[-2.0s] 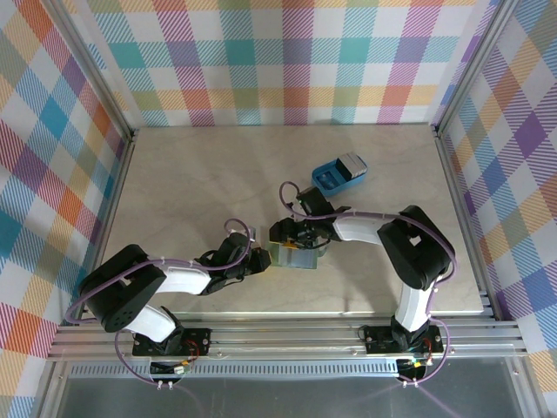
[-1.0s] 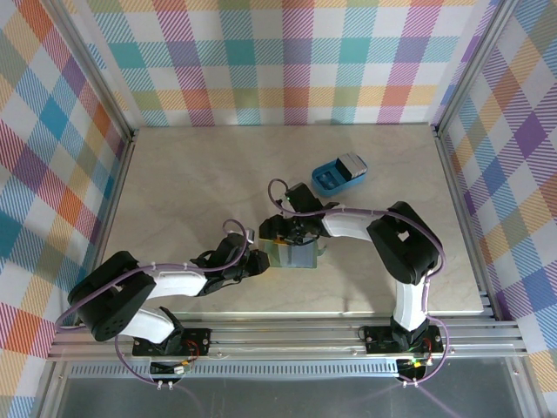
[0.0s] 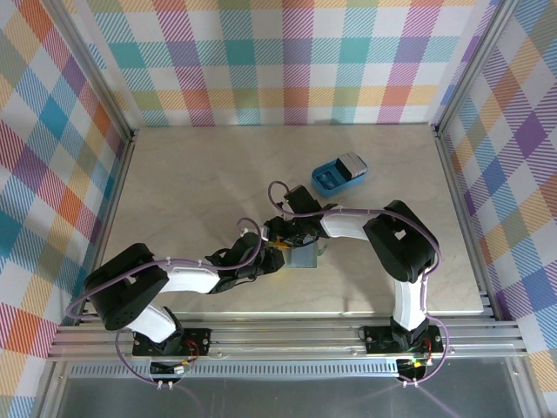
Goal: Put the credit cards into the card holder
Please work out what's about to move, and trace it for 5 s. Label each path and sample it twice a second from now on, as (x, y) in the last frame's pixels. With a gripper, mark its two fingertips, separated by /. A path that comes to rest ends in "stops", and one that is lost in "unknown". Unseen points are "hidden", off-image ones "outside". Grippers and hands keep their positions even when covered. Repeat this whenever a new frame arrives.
robot's left gripper: (280, 258)/(283, 257) (279, 256)/(282, 256) (278, 253)/(281, 253) (258, 243)/(262, 242) (257, 223)/(270, 225) (263, 226)/(283, 231) (268, 234)/(287, 238) (269, 240)/(287, 242) stops
robot's right gripper: (262, 240)/(274, 243) (274, 235)/(287, 238) (279, 240)/(293, 243) (282, 232)/(296, 233) (342, 197)/(364, 194) (347, 179)/(369, 169) (348, 180)/(369, 168) (346, 175)/(367, 162) (345, 170)/(364, 155) (342, 170)/(362, 152) (344, 170)/(360, 154)

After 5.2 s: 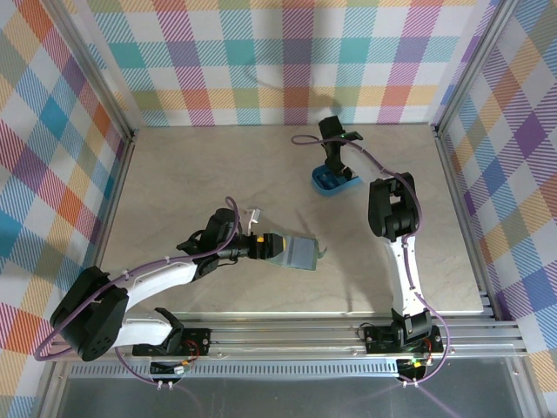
black credit card: (344, 170) (344, 169) (344, 168) (345, 167) (345, 167) (338, 168) (320, 191) (301, 214) (288, 217) (275, 219) (267, 220)
robot's left gripper: (266, 240)/(284, 242) (265, 240)/(283, 242) (264, 241)/(282, 243) (263, 243)/(281, 245) (262, 246)/(280, 247) (258, 243)/(275, 243) (250, 220)/(265, 217) (257, 219)/(266, 212) (263, 219)/(268, 212) (264, 217)/(264, 217) (254, 214)/(254, 214)
robot's right gripper: (344, 168)/(359, 153) (346, 164)/(358, 152) (346, 160)/(354, 152) (348, 159)/(353, 154) (347, 157)/(349, 155) (338, 160)/(338, 160) (313, 183)/(313, 182) (295, 225)/(295, 224) (279, 228)/(279, 227) (273, 229)/(272, 222) (285, 222)/(295, 209)

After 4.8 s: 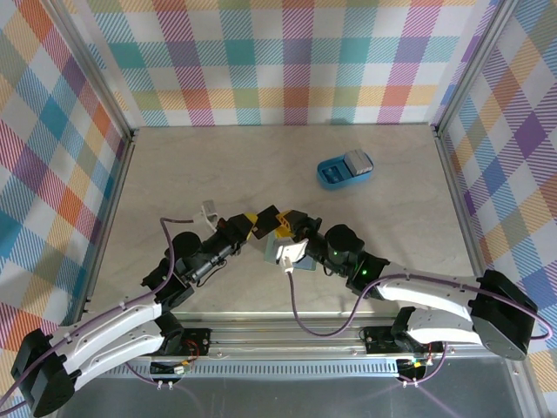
black credit card: (267, 221) (268, 218) (269, 215) (275, 212) (281, 208) (292, 209) (290, 214) (289, 214) (286, 215) stops
robot's left gripper: (256, 216)/(256, 216) (257, 212)/(257, 212) (256, 210)/(256, 210) (261, 211)/(261, 211) (259, 215)/(264, 207) (242, 207)/(253, 199) (263, 214)/(270, 207) (268, 211)/(272, 205) (280, 216)/(280, 216) (279, 213)/(279, 213) (275, 209)/(275, 209)
robot's right gripper: (277, 225)/(280, 215) (286, 223)/(300, 216) (291, 217)/(299, 221) (282, 219)/(285, 223) (289, 211)/(289, 211) (304, 205)/(304, 206) (301, 211)/(301, 211) (301, 210)/(301, 211) (296, 213)/(297, 214) (298, 211)/(300, 216) (294, 210)/(296, 214)

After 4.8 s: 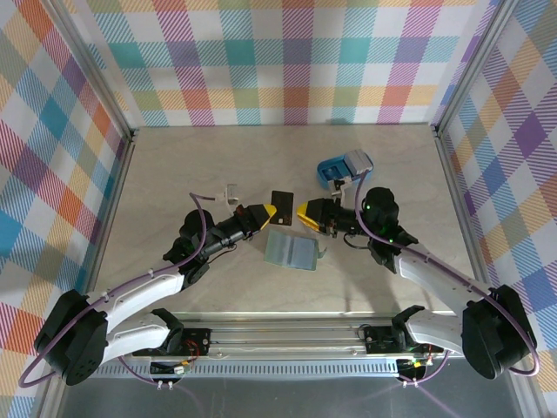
black credit card: (281, 208) (289, 218) (297, 228) (305, 238) (306, 240) (307, 242) (307, 245) (307, 246) (305, 248) (303, 248) (299, 249)
robot's left gripper: (275, 209)/(275, 209) (277, 210)/(277, 209) (270, 214)/(276, 207) (266, 240)/(277, 238) (265, 245)/(273, 245) (264, 249)/(270, 249) (268, 253)/(271, 253) (266, 261)/(271, 260) (267, 247)/(269, 247) (271, 255)/(271, 255) (269, 254)/(269, 254)
robot's right gripper: (297, 210)/(299, 214) (292, 213)/(293, 215) (295, 215)/(295, 216) (311, 242)/(311, 242) (312, 244)/(312, 244) (311, 245)/(312, 246) (312, 249)/(312, 249) (311, 250)/(311, 250) (310, 252)/(310, 252) (308, 252)/(308, 252) (305, 253)/(305, 253)

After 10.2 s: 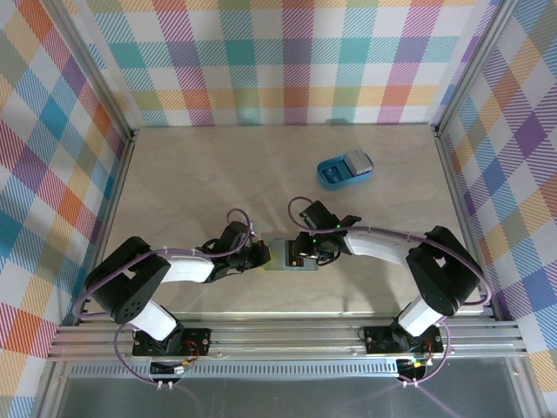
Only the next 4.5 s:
black credit card: (294, 253) (294, 253) (292, 253) (288, 253) (283, 253) (281, 253) stops
robot's right gripper: (299, 252)/(309, 253) (295, 253)/(305, 254) (294, 255)/(304, 255) (291, 255)/(300, 255) (286, 254)/(294, 255) (285, 253)/(290, 253) (287, 255)/(290, 256) (285, 256)/(289, 256) (283, 250)/(290, 250) (280, 252)/(290, 251)

